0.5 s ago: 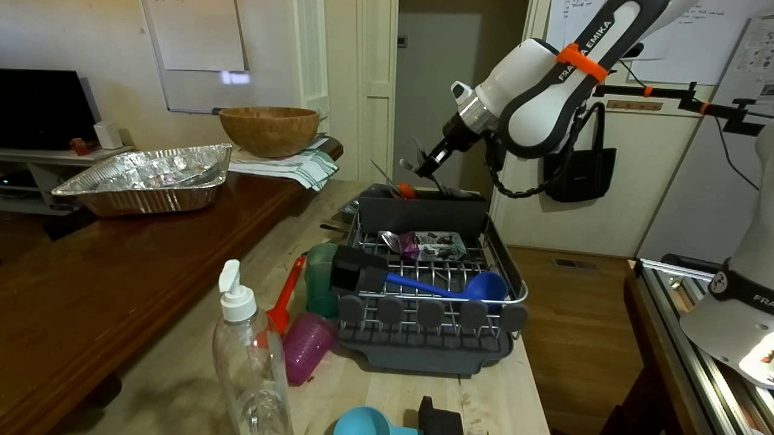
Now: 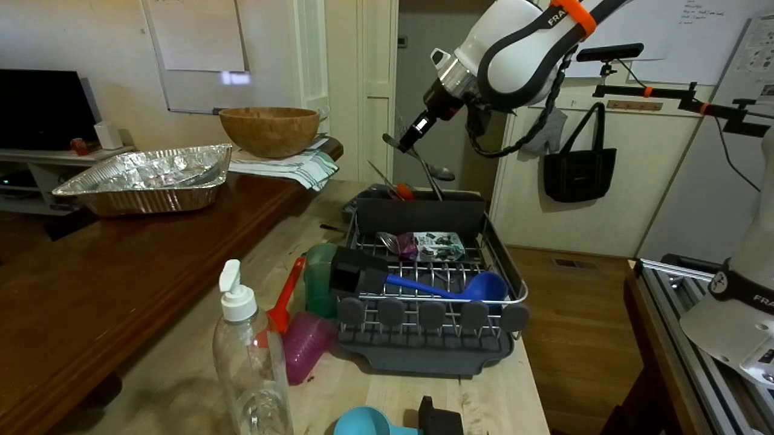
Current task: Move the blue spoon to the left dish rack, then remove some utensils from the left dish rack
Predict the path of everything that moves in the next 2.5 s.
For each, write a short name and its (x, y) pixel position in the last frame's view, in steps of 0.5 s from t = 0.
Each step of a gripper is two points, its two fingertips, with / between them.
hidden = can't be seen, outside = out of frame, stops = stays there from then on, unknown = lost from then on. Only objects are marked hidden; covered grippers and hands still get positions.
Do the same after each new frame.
gripper: (400, 151)/(399, 152) (384, 141)/(383, 142) (373, 140)/(371, 141) (376, 116)/(374, 117) (385, 148)/(382, 151) (411, 143)/(402, 148)

